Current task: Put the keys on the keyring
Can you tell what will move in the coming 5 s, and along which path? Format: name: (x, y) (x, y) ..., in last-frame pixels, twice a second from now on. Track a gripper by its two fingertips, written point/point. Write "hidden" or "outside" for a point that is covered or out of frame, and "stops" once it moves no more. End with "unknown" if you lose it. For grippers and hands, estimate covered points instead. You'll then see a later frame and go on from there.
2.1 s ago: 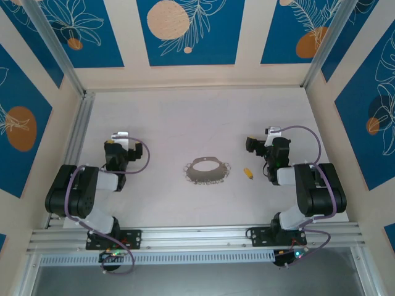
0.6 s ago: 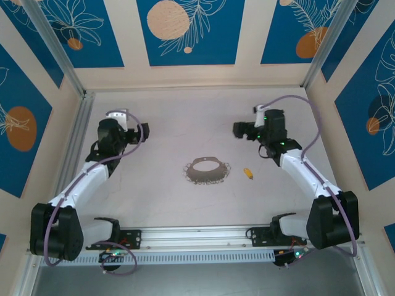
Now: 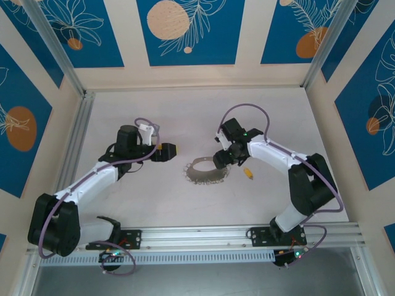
metal plate with keyrings: (207, 171) (207, 171) (207, 171) (206, 170) (206, 170) (206, 170) (205, 165) (204, 161) (199, 160) (189, 156) (188, 155)
robot's left gripper: (163, 147)/(177, 148) (164, 148)/(178, 149) (164, 149)/(178, 149) (164, 148)/(178, 148) (164, 148)/(178, 148) (164, 147)/(178, 147) (164, 147)/(178, 147) (167, 142)/(177, 145) (174, 141)/(175, 146) (179, 142)/(178, 151) (186, 145)/(185, 152)
robot's right gripper: (219, 164)/(232, 158) (218, 163)/(228, 156) (220, 165)/(226, 160) (222, 164)/(224, 162) (223, 165)/(226, 162) (223, 165)/(226, 162) (223, 164)/(223, 164) (208, 158)/(208, 158) (193, 154)/(193, 154) (192, 145)/(192, 145) (193, 144)/(193, 144)

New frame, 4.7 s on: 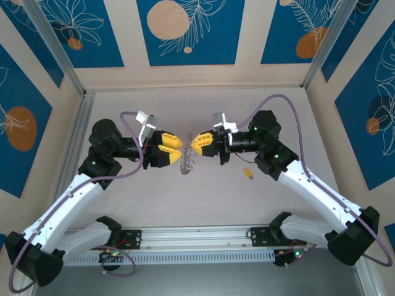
metal plate with keyrings: (187, 155) (189, 156) (190, 157) (190, 157) (191, 158) (197, 163) (195, 163) (198, 153) (196, 153) (194, 155) (196, 152)
robot's left gripper: (183, 145)/(181, 154) (188, 145)/(187, 151) (190, 143)/(189, 148) (193, 145)/(193, 147) (193, 147)/(193, 147) (194, 147)/(194, 148) (193, 146)/(193, 146) (196, 133)/(196, 133) (190, 133)/(190, 134) stops
robot's right gripper: (192, 145)/(192, 145) (195, 145)/(195, 145) (194, 146)/(194, 146) (193, 146)/(193, 146) (194, 148)/(194, 147) (202, 148)/(202, 141) (207, 148)/(208, 140) (208, 152)/(208, 144) (210, 149)/(210, 140) (207, 147)/(207, 139) (203, 141)/(203, 135)

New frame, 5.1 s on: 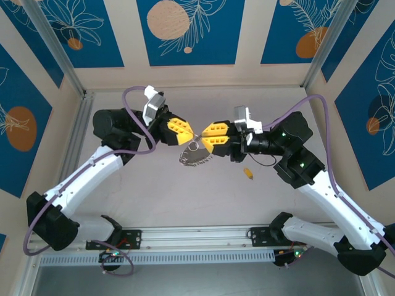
metal plate with keyrings: (197, 152) (196, 156) (193, 162) (198, 155) (196, 162) (196, 157) (191, 155) (191, 156) (191, 156) (193, 154) (196, 152)
robot's left gripper: (192, 135)/(192, 135) (193, 141)/(193, 141) (194, 142)/(194, 142) (195, 144)/(195, 144) (193, 136)/(191, 144) (191, 130)/(187, 138) (193, 135)/(190, 140) (195, 140)/(192, 145) (196, 140)/(195, 143) (197, 139)/(196, 141) (201, 137)/(201, 138)
robot's right gripper: (202, 140)/(202, 134) (198, 142)/(198, 136) (196, 145)/(197, 139) (197, 147)/(197, 145) (201, 152)/(201, 152) (204, 148)/(204, 148) (202, 144)/(202, 144) (199, 140)/(199, 140) (200, 140)/(200, 140) (200, 139)/(200, 139) (200, 141)/(204, 127)

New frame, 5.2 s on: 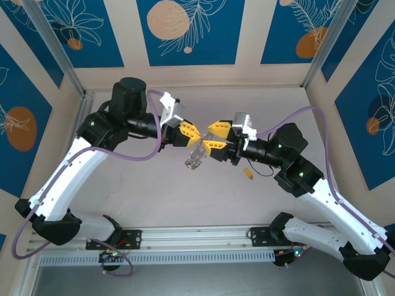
metal plate with keyrings: (197, 152) (197, 168) (199, 168) (194, 170) (193, 173) (193, 173) (198, 174) (198, 171) (201, 171) (197, 169) (197, 167)
robot's left gripper: (200, 138)/(200, 138) (196, 154)/(196, 154) (195, 155)/(195, 155) (191, 157)/(191, 157) (192, 160)/(192, 160) (192, 159)/(192, 160) (192, 161)/(192, 161) (193, 156)/(192, 164) (188, 148)/(186, 157) (191, 147)/(189, 154) (194, 146)/(192, 152)
robot's right gripper: (203, 141)/(207, 129) (206, 153)/(209, 145) (211, 162)/(213, 153) (209, 161)/(210, 153) (203, 161)/(204, 152) (200, 164)/(200, 155) (194, 160)/(194, 160) (198, 160)/(198, 160) (202, 156)/(202, 156) (200, 155)/(200, 155) (198, 154)/(198, 154)

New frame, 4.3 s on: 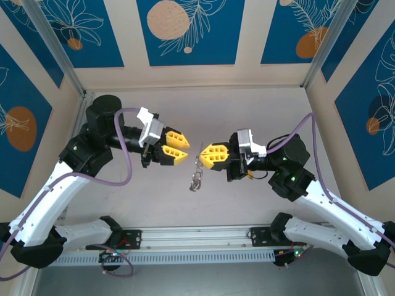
metal plate with keyrings: (197, 170) (197, 168) (196, 166) (196, 164) (194, 163) (193, 163) (194, 156) (200, 150) (199, 154) (195, 159) (191, 164)
robot's left gripper: (189, 147)/(188, 155) (192, 145)/(191, 152) (196, 150)/(194, 156) (196, 152)/(195, 158) (196, 151)/(195, 156) (196, 151)/(196, 151) (198, 144)/(198, 144) (196, 135)/(196, 136) (193, 137)/(193, 137) (191, 141)/(191, 141) (186, 150)/(186, 150)
robot's right gripper: (200, 156)/(200, 156) (198, 154)/(198, 154) (198, 154)/(198, 154) (198, 151)/(198, 151) (197, 150)/(197, 150) (195, 148)/(195, 148) (209, 164)/(212, 143) (215, 148)/(217, 136) (210, 141)/(212, 131) (205, 147)/(205, 137) (204, 151)/(204, 141)

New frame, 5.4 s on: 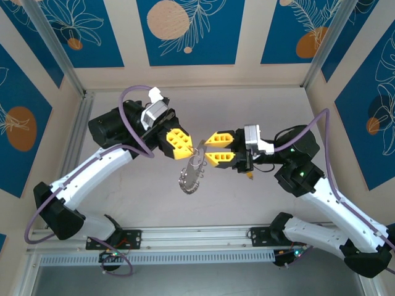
metal plate with keyrings: (193, 168) (194, 166) (196, 167) (195, 167) (193, 164) (191, 158) (190, 150) (189, 156) (189, 161) (187, 166) (184, 168)
robot's left gripper: (191, 154)/(190, 154) (194, 154)/(194, 154) (195, 155)/(195, 155) (194, 150)/(194, 150) (193, 147)/(193, 147) (191, 142)/(191, 142) (189, 138)/(189, 138) (190, 132)/(184, 138) (182, 126)/(177, 133) (179, 128)/(174, 135) (179, 129)/(175, 135)
robot's right gripper: (205, 154)/(205, 144) (206, 156)/(206, 146) (203, 157)/(203, 148) (199, 157)/(198, 148) (196, 153)/(196, 145) (193, 145)/(193, 141) (191, 137)/(191, 137) (191, 136)/(191, 136) (192, 142)/(192, 142) (187, 153)/(187, 153) (185, 155)/(185, 155)

